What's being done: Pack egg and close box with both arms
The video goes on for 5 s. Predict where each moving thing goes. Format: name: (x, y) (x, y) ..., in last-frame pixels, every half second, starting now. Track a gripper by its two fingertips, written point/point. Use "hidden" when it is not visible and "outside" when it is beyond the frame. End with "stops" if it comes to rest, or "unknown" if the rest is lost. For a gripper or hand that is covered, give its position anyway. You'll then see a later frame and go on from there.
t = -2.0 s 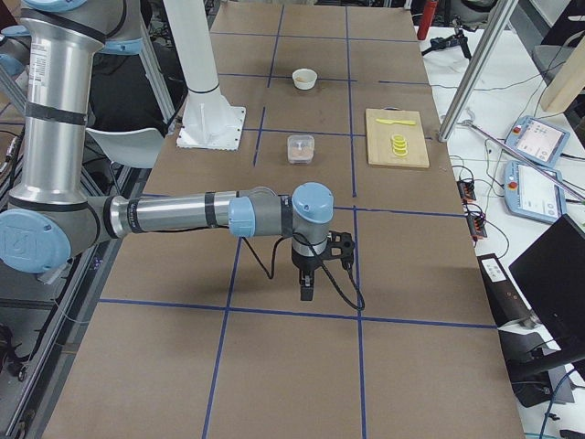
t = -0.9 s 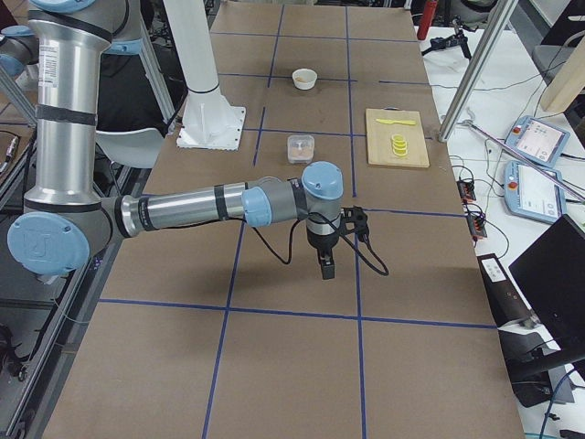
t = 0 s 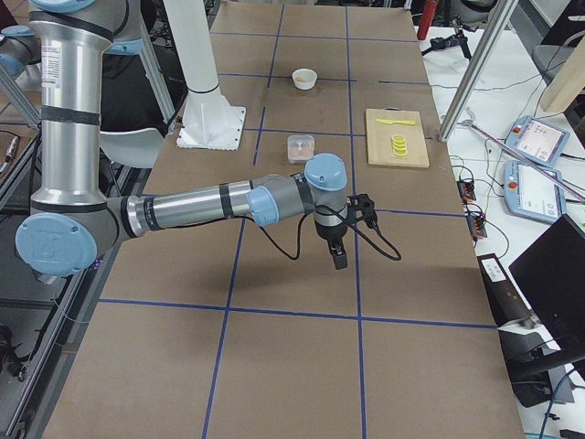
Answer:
robot's left gripper: (351, 1)/(340, 7) (338, 31)/(329, 35) (324, 57)/(318, 62) (318, 66)/(313, 71) (312, 73)/(306, 77) (307, 77)/(301, 81) (304, 79)/(299, 83) stops

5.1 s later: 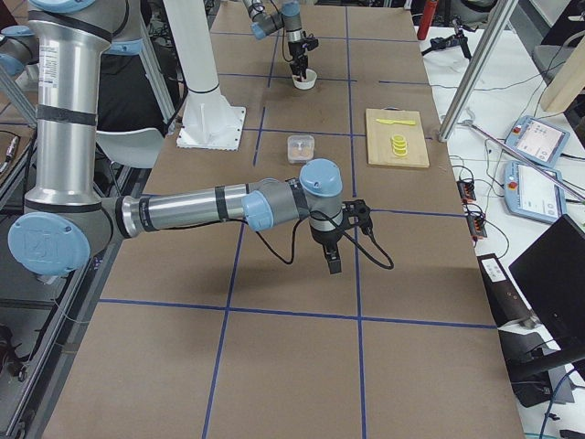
brown egg: (303, 80) (303, 80) (303, 80) (303, 80) (303, 80) (303, 80) (303, 80) (303, 79) (304, 79) (313, 79) (322, 79)
robot's left gripper: (303, 82)/(299, 85) (305, 81)/(301, 84) (306, 81)/(302, 83) (306, 80)/(300, 84) (308, 80)/(303, 84) (308, 80)/(303, 84) (308, 79)/(302, 84) (305, 80)/(300, 85) (305, 81)/(301, 85) (309, 76)/(305, 79) (323, 78)/(318, 81)

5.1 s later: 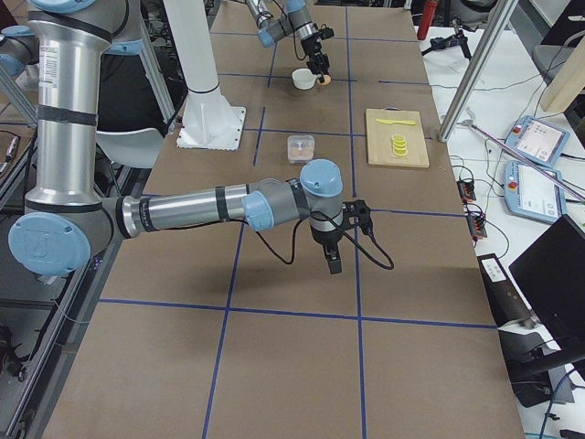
brown egg: (324, 80) (319, 93) (313, 106) (308, 118) (304, 125) (301, 131) (298, 137) (297, 140) stops
robot's left gripper: (327, 82)/(322, 85) (317, 97)/(310, 98) (312, 107)/(304, 110) (313, 120)/(305, 124) (311, 132)/(302, 137) (307, 136)/(298, 140) (303, 138)/(293, 142) (301, 138)/(291, 143) (300, 138)/(289, 143) (305, 130)/(287, 137) (323, 111)/(305, 116)

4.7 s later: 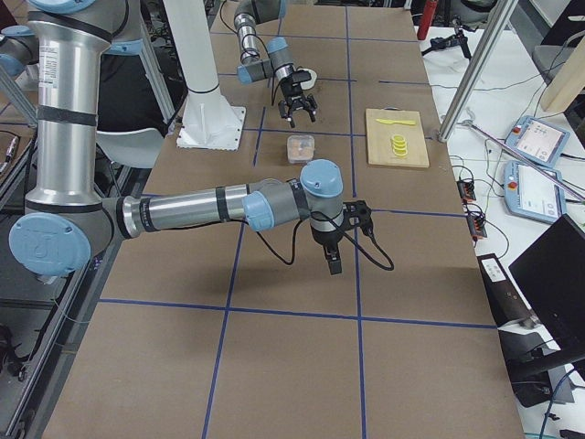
robot's left gripper: (312, 124)/(294, 130) (328, 96)/(312, 102) (348, 60)/(337, 69) (356, 23)/(353, 34) outside/(348, 1) outside stops
robot's right gripper: (328, 243)/(335, 271) (329, 242)/(336, 270) (330, 241)/(336, 269) (330, 240)/(337, 268) (331, 231)/(337, 259) (330, 192)/(332, 219) (321, 173)/(319, 194) (311, 166)/(309, 185) (306, 154)/(305, 173) (302, 143)/(300, 162) (304, 141)/(303, 160)

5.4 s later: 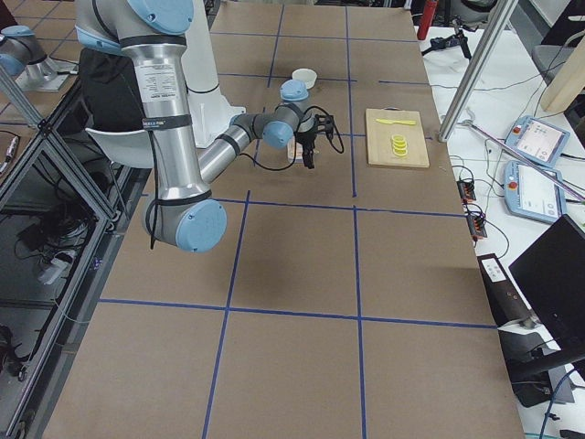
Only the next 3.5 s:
robot's right gripper: (312, 150)/(311, 168) (322, 175)/(323, 194) (329, 229)/(335, 253) (321, 279)/(326, 311) (301, 290)/(300, 323) stops

